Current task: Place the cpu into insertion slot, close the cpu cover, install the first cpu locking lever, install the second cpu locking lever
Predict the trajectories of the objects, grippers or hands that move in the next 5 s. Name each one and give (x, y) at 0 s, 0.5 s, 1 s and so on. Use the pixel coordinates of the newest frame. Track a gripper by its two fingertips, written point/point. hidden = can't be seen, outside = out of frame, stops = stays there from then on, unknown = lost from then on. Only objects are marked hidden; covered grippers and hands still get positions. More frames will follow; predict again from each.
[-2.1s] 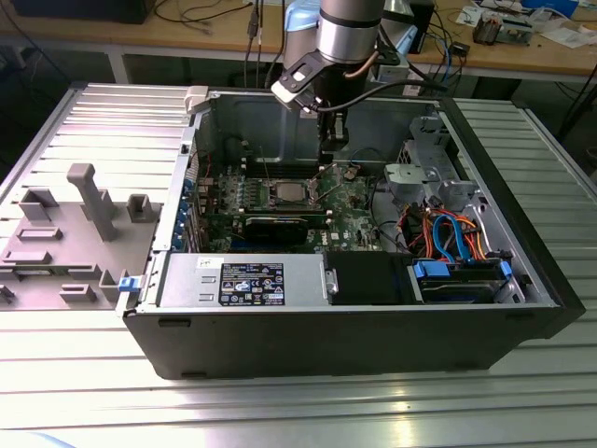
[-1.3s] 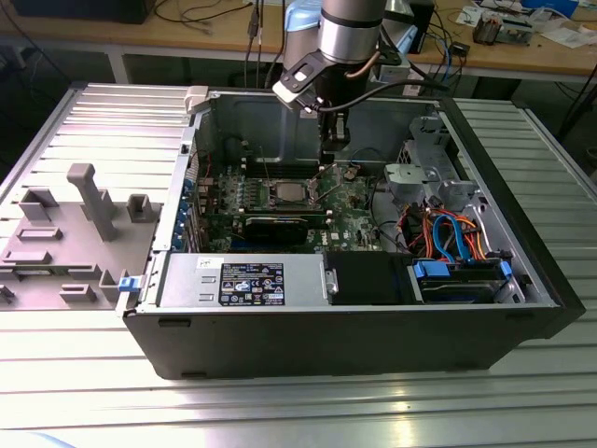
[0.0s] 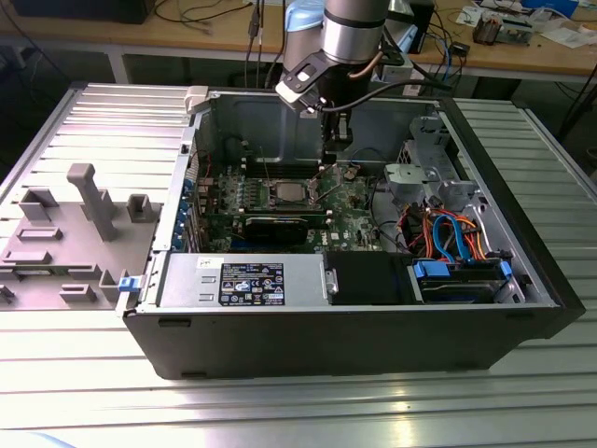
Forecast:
gripper: (328, 163)/(328, 163) (328, 163)/(328, 162) (330, 163)/(330, 162) (332, 162)/(332, 162) (333, 163)/(333, 162) (333, 163)/(333, 162) (334, 163)/(334, 162) (335, 163)/(334, 162) (343, 164)/(343, 163) (345, 166)/(345, 166) (349, 168)/(349, 167)

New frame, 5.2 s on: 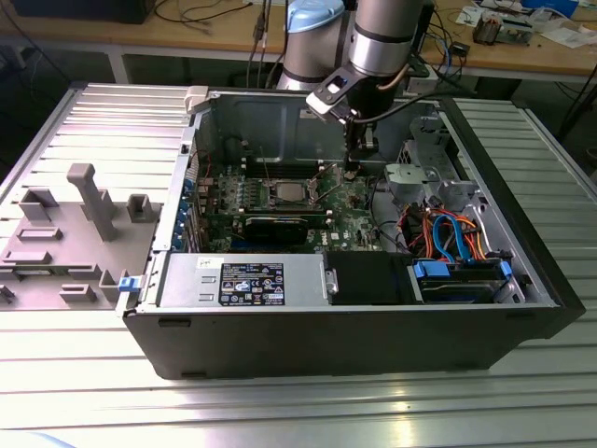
gripper: (350, 169)/(350, 169) (350, 175)/(350, 175) (348, 176)/(348, 176) (346, 176)/(346, 176) (345, 177)/(345, 177) (345, 177)/(344, 177) stops

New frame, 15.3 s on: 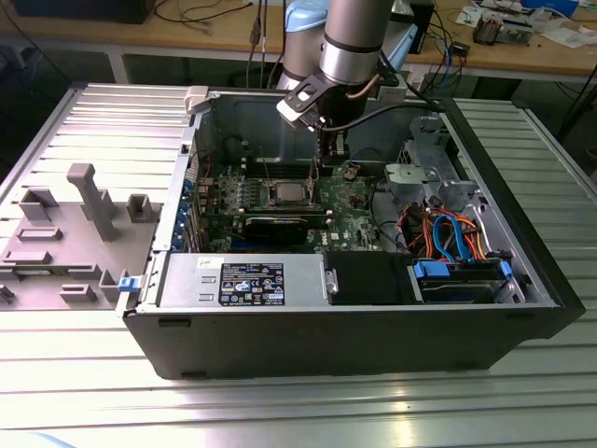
metal cpu socket cover: (312, 179) (312, 179) (302, 185) (290, 192) stops
gripper: (324, 175)/(324, 175) (323, 175)/(323, 175) (322, 175)/(322, 175) (322, 175)/(322, 175) (319, 176)/(319, 176) (313, 177)/(313, 177) (309, 178)/(309, 178) (306, 179)/(306, 179) (297, 182)/(297, 182) (291, 185)/(291, 185) (285, 187)/(285, 187)

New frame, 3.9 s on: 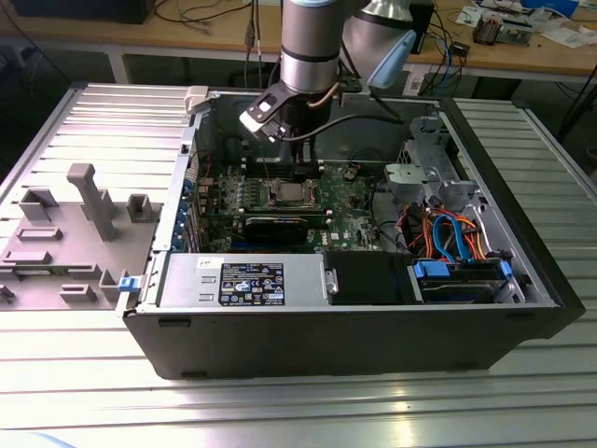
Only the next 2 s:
gripper: (298, 181)/(298, 181) (292, 185)/(292, 184) (286, 186)/(286, 186) (283, 188)/(283, 187) (280, 189)/(280, 189)

